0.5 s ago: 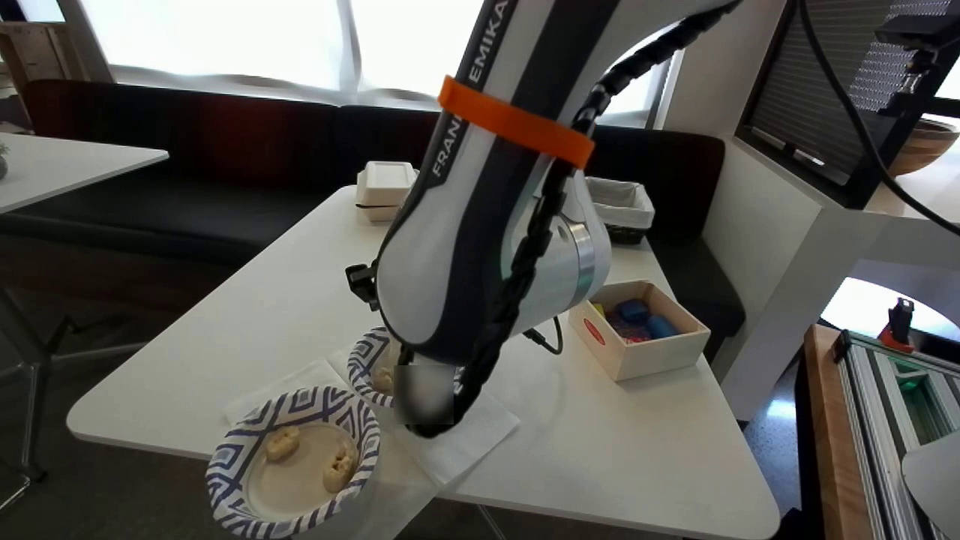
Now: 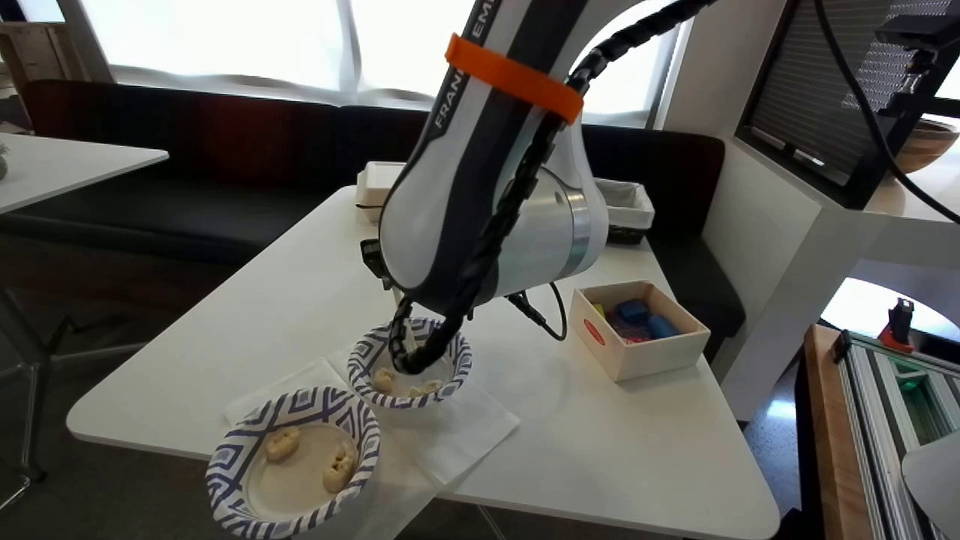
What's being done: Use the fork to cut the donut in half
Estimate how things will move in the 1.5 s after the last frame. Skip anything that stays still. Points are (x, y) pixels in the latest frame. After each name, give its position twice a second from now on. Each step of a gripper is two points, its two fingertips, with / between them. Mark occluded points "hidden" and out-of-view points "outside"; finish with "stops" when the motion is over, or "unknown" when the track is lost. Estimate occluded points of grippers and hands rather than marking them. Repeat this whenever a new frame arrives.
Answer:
white plastic fork: (402, 310) (409, 327) (415, 336) (417, 339)
gripper: (395, 284)/(388, 284) (406, 282)/(399, 282) (418, 287)/(388, 286) (406, 243)/(337, 233)

